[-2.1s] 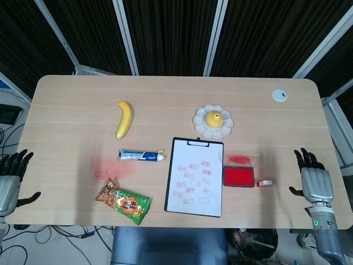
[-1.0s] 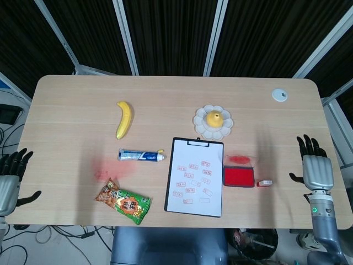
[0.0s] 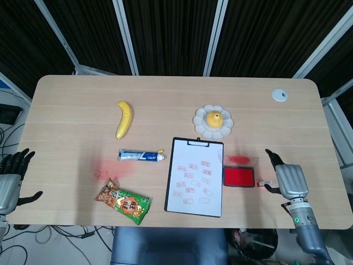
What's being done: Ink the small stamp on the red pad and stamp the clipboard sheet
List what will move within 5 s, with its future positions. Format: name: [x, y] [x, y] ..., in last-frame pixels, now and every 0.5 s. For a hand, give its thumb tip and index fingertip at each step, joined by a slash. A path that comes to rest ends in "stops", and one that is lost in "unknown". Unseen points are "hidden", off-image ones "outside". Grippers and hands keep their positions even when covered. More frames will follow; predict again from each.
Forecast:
small white and red stamp: [265, 183] [265, 183] [265, 183] [265, 183] [265, 183] [265, 183] [265, 183] [265, 183] [264, 182] [258, 180] [244, 177]
right robot hand: [265, 185]/[266, 149] [264, 189]/[262, 165] [267, 188]/[266, 173] [265, 188]/[264, 176] [263, 188]/[263, 178] [263, 187]/[263, 180] [264, 186]/[264, 180] [264, 185]/[264, 180] [263, 184]/[263, 179] [257, 183]/[257, 177] [244, 180]/[244, 174]

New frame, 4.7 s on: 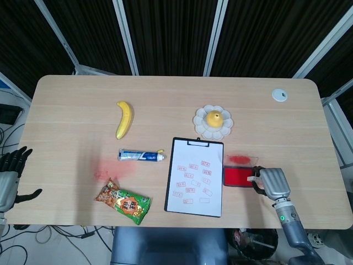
small white and red stamp: [254, 179] [237, 176] [235, 176] [234, 177] [232, 174] [232, 173] [233, 174] [229, 171] [212, 171] [191, 177] [185, 178]
right robot hand: [253, 182]/[254, 176] [238, 178]/[238, 173] [235, 179]/[235, 174] [234, 179]/[234, 174] [232, 177]/[232, 171] [232, 176]/[232, 170] [233, 176]/[233, 170] [228, 174]/[229, 168] [212, 174]/[213, 168] [192, 180]/[191, 174] [185, 182]/[184, 175]

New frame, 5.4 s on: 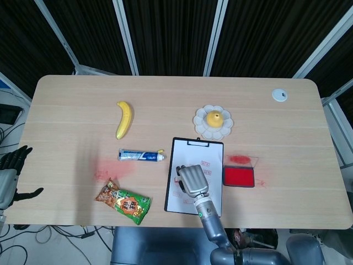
small white and red stamp: [180, 178] [178, 176] [178, 176] [179, 177] [179, 177] [179, 177] [179, 177] [179, 177] [179, 177] [179, 177] [179, 167]
right robot hand: [180, 182]/[179, 175] [178, 180]/[176, 173] [178, 179]/[176, 173] [179, 180]/[177, 173] [178, 180]/[177, 174] [178, 180]/[177, 174] [179, 180]/[177, 174] [179, 180]/[177, 174] [178, 180]/[177, 174] [179, 180]/[177, 174] [178, 170]/[177, 164]

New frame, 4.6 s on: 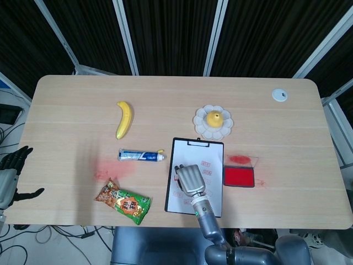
small white and red stamp: [179, 177] [179, 164] [207, 157] [240, 167] [268, 176] [273, 182] [272, 184] [271, 182] [268, 183] stops
right robot hand: [179, 180]/[177, 174] [178, 167]/[177, 161] [207, 160]/[207, 154] [240, 170]/[240, 164] [267, 180]/[268, 173] [272, 185]/[274, 178] [271, 186]/[273, 180] [271, 185]/[272, 179] [268, 185]/[269, 179] stops

